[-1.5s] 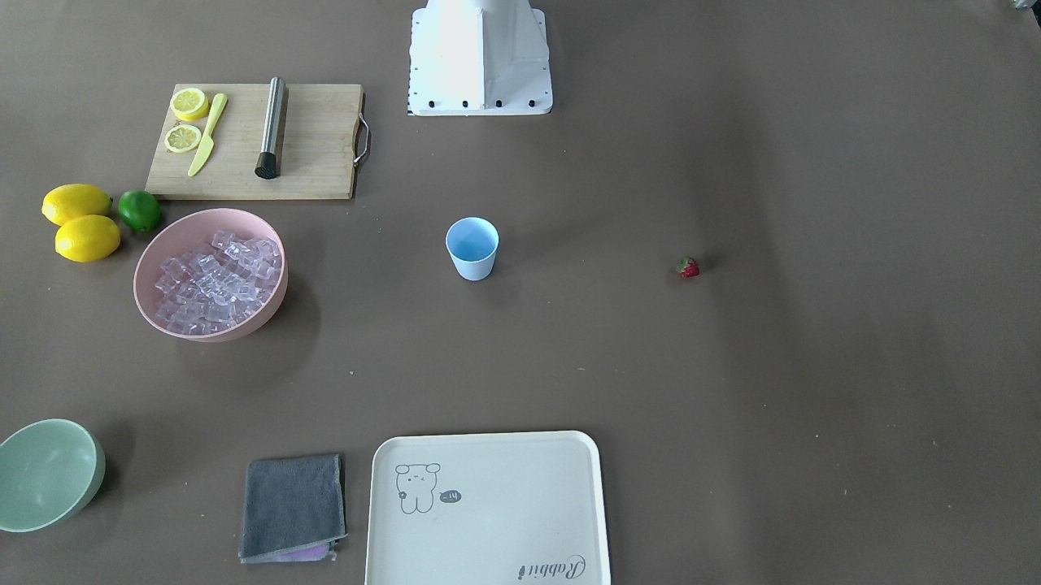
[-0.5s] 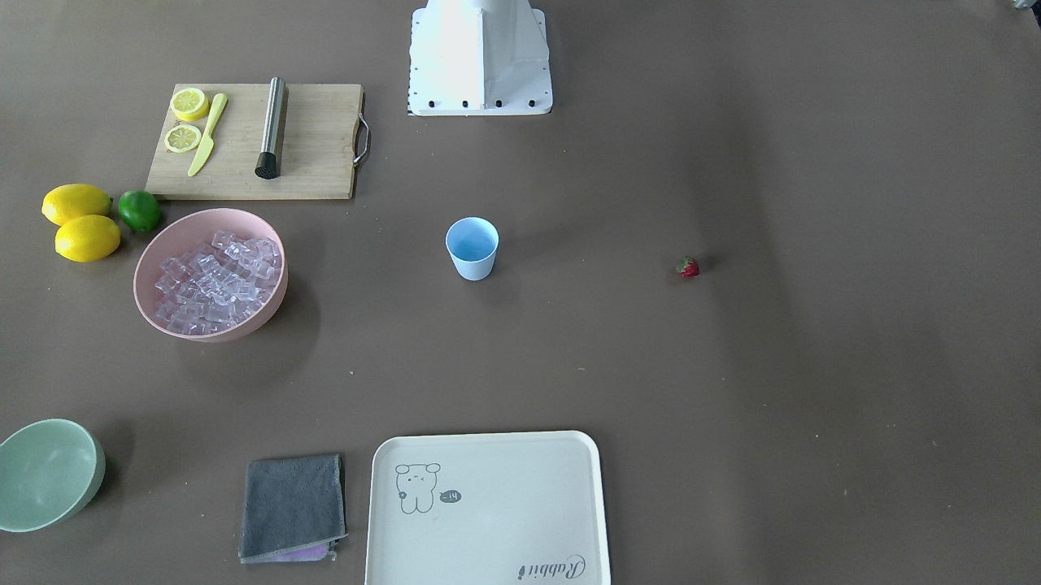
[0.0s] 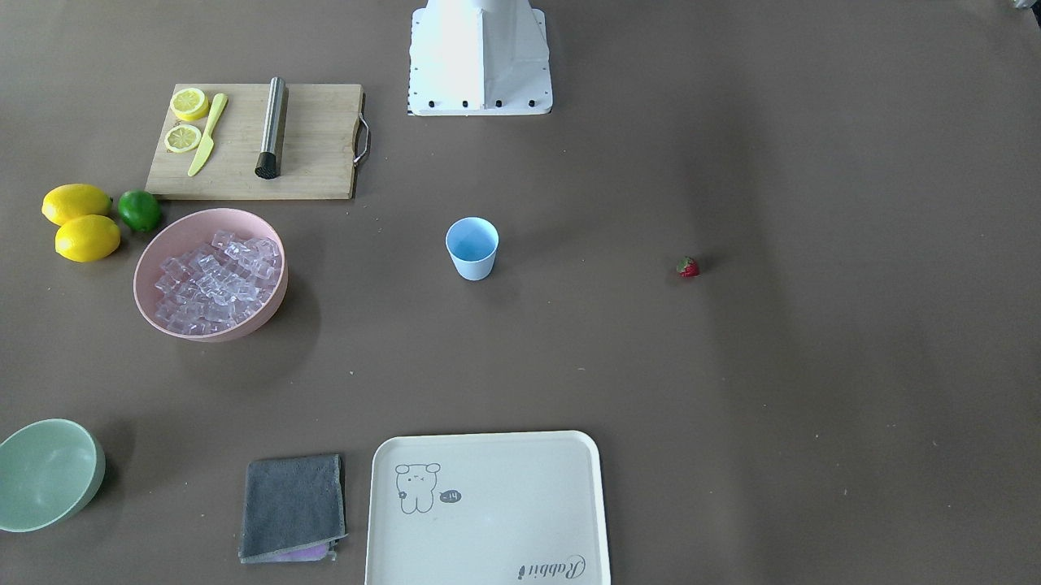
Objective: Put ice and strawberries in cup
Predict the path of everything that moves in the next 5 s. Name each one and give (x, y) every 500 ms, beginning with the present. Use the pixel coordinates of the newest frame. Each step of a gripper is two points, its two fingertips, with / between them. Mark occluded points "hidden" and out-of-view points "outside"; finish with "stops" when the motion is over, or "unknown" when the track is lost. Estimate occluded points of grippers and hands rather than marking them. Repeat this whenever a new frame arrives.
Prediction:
robot's right gripper: outside outside outside outside outside (20, 214)/outside (114, 241)/(59, 229) (182, 246)/(129, 235) (204, 256)/(171, 250) (211, 259)/(179, 253) (218, 258)/(186, 253)

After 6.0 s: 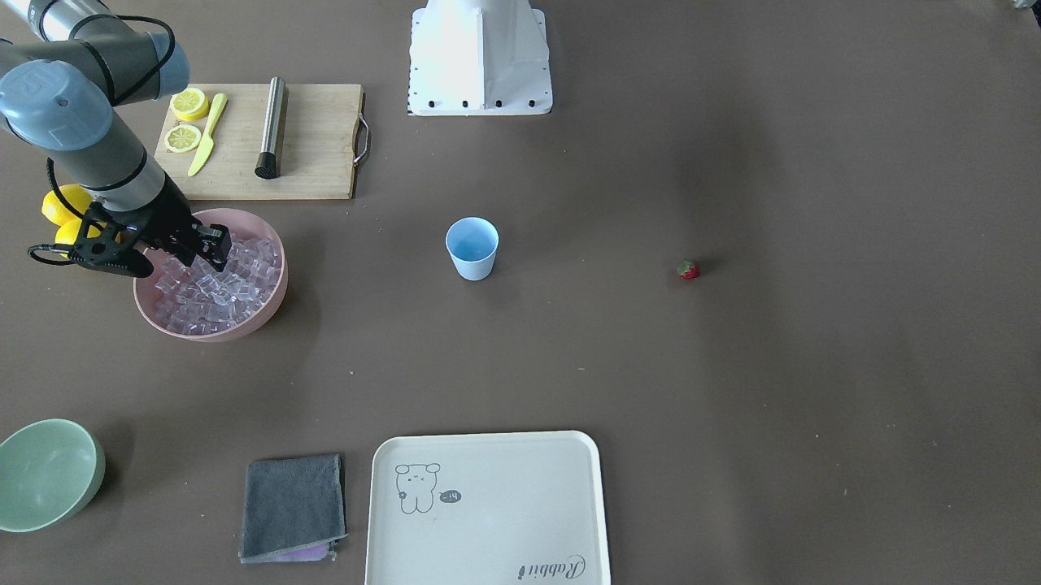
clear ice cube: (207, 263) (234, 258) (261, 252) (289, 247) (349, 241) (410, 236) (468, 231) hidden hidden hidden hidden
robot's right gripper: (223, 268)/(194, 263) (218, 267)/(199, 264) (224, 263)/(206, 261) (298, 248)/(280, 246) (434, 221)/(417, 218) (486, 225)/(468, 221) (481, 235)/(464, 231) (486, 244)/(446, 234) (424, 257)/(382, 250) (338, 270)/(293, 267) (286, 264)/(241, 264)

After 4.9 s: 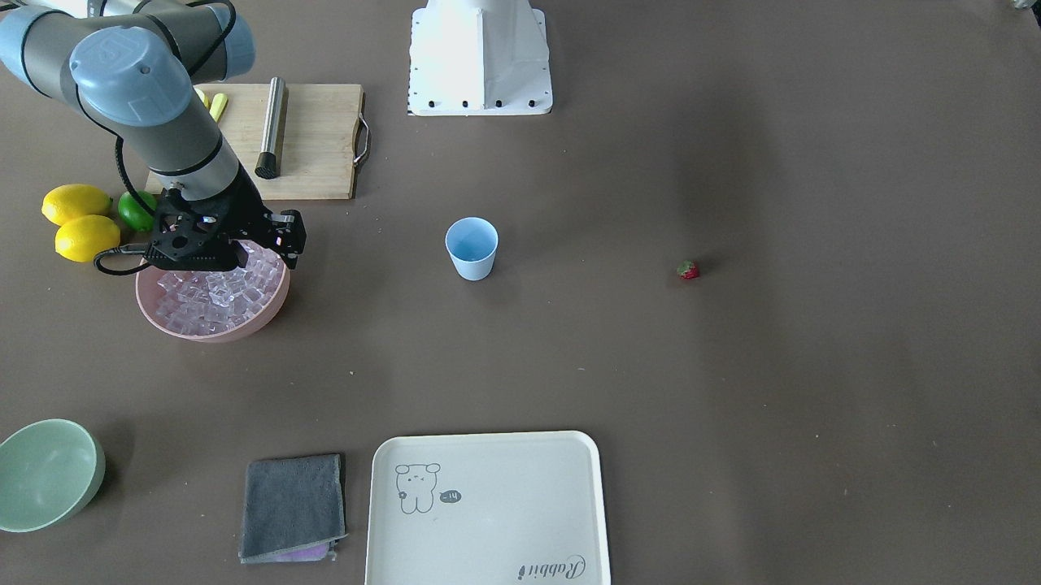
clear ice cube: (244, 255) (244, 255) (244, 255) (244, 255) hidden hidden hidden hidden (247, 245) (296, 232) (352, 225)
robot's right gripper: (295, 266)/(249, 264) (276, 253)/(235, 259) (265, 244)/(231, 258) (256, 243)/(222, 264) (247, 241)/(213, 262) (251, 237)/(219, 257) (254, 243)/(224, 261) (248, 248)/(234, 257) (246, 243)/(232, 251) (299, 225)/(285, 233) (415, 210)/(399, 215)

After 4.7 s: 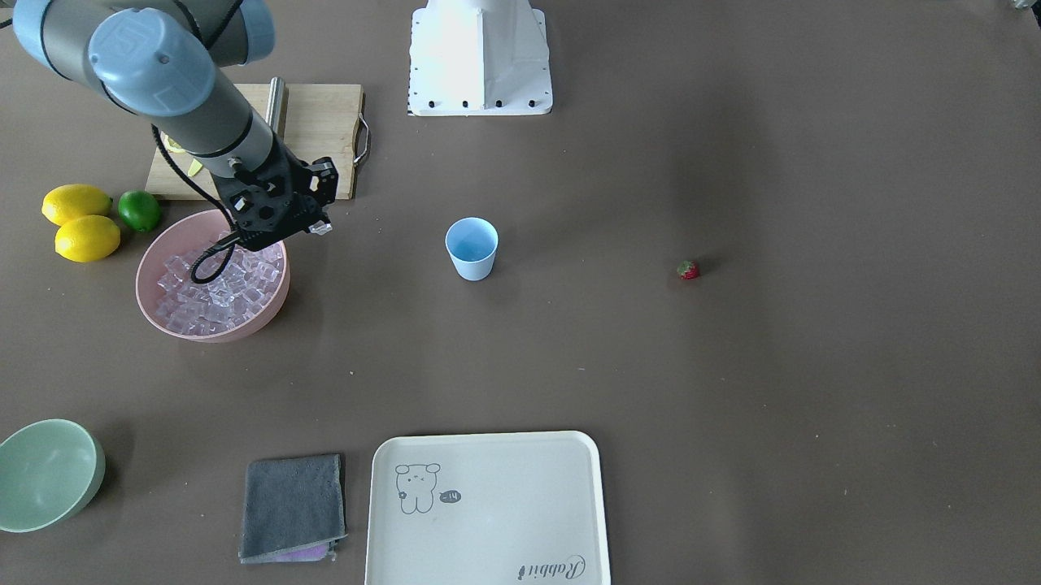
clear ice cube: (320, 226) (383, 225) (446, 223) (473, 235) (473, 252) stops
robot's right gripper: (362, 216)/(346, 223) (449, 206)/(434, 211) (478, 212)/(463, 215) (485, 217)/(461, 223) (449, 224)/(410, 233) (341, 243)/(300, 251) (283, 235)/(222, 246) (259, 236)/(201, 246) (246, 236)/(198, 245) (251, 236)/(207, 245) (251, 240)/(213, 247)

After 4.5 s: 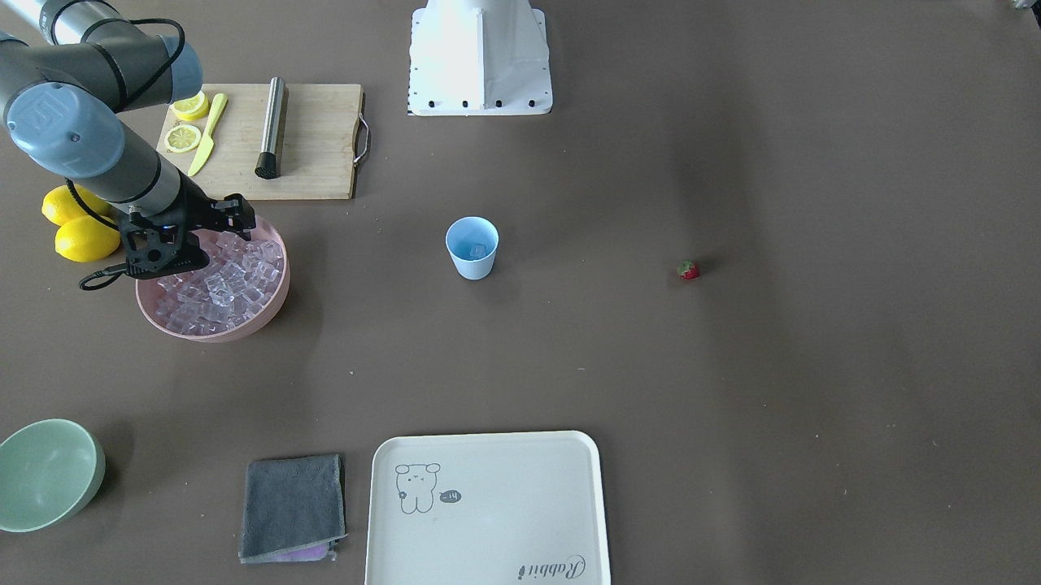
clear ice cube: (228, 240) (228, 242) (228, 243) (248, 241) (283, 236) (318, 231) (364, 231) (416, 233) (469, 235) (475, 241) (474, 247)
robot's left gripper: outside outside outside outside outside outside outside outside outside (1018, 186)/(973, 183) (837, 238)/(793, 244)
robot's right gripper: (251, 236)/(206, 245) (251, 240)/(213, 247) (247, 242)/(216, 248) (240, 243)/(221, 247) (251, 243)/(231, 246) (358, 233)/(337, 234) (471, 248)/(452, 248) (486, 243)/(467, 243) (490, 232)/(448, 233) (376, 224)/(310, 230) (232, 238)/(159, 250)

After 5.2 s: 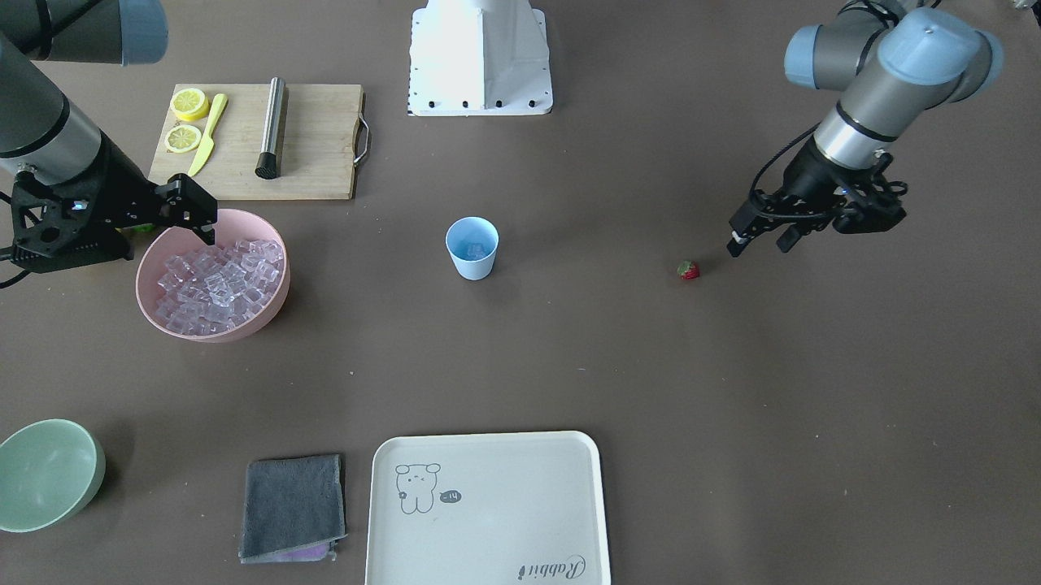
red strawberry: (688, 268) (688, 268) (685, 267) (660, 251) (635, 236) (604, 220) (529, 194) (501, 220) (475, 243) (465, 249) (465, 249)
robot's left gripper: (783, 247)/(738, 252) (726, 269)/(681, 271) (713, 272)/(672, 274) (705, 272)/(680, 273) (695, 261)/(678, 262) (617, 223)/(600, 225) (523, 201)/(505, 204) (496, 217)/(478, 221) (496, 225)/(470, 230) (550, 220)/(491, 227) (786, 256)/(719, 253)
robot's right gripper: (211, 240)/(136, 254) (191, 241)/(116, 256) (185, 239)/(111, 254) (185, 236)/(111, 250) (185, 235)/(110, 249) (164, 236)/(88, 252) (121, 235)/(44, 252) (114, 231)/(37, 248) (113, 231)/(36, 247) (93, 231)/(15, 248) outside

